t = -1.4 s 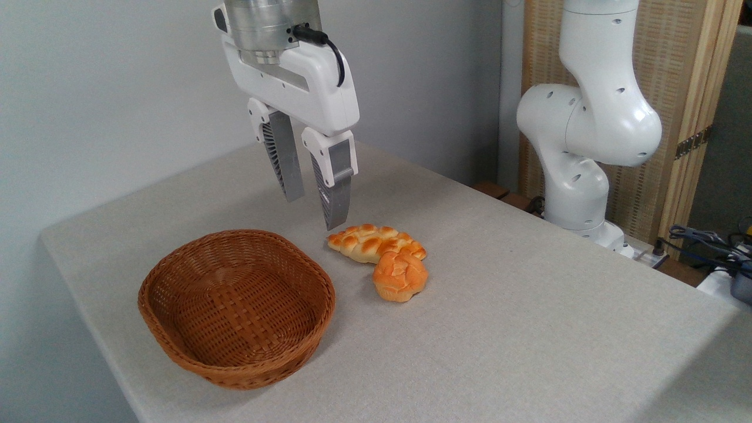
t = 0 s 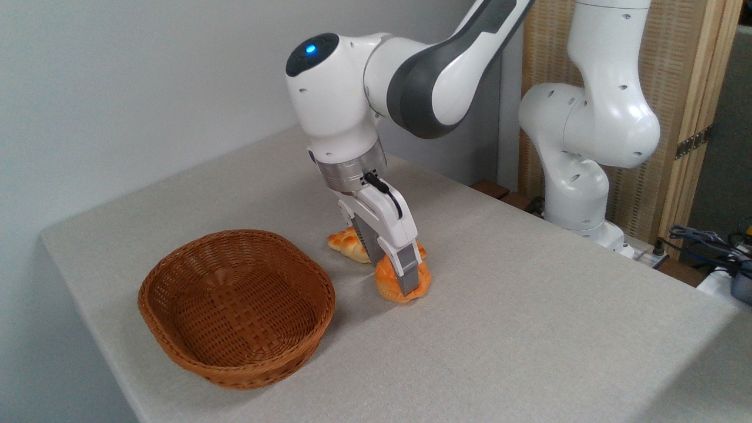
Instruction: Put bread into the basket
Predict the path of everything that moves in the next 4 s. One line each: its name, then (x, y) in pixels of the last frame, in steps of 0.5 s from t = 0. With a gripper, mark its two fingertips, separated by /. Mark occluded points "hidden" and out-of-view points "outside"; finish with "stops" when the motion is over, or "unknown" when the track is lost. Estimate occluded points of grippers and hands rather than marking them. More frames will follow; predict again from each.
round bread roll: (403, 277) (401, 277) (402, 278) (380, 271) (297, 262) (256, 308) (247, 315) stops
robot gripper: (381, 267)/(410, 291) (384, 268)/(407, 289) (388, 273)/(406, 289) (368, 263)/(381, 276) (288, 251)/(298, 262) (247, 298)/(257, 312) (239, 294)/(253, 320) (250, 251)/(271, 283) (274, 201)/(305, 227)

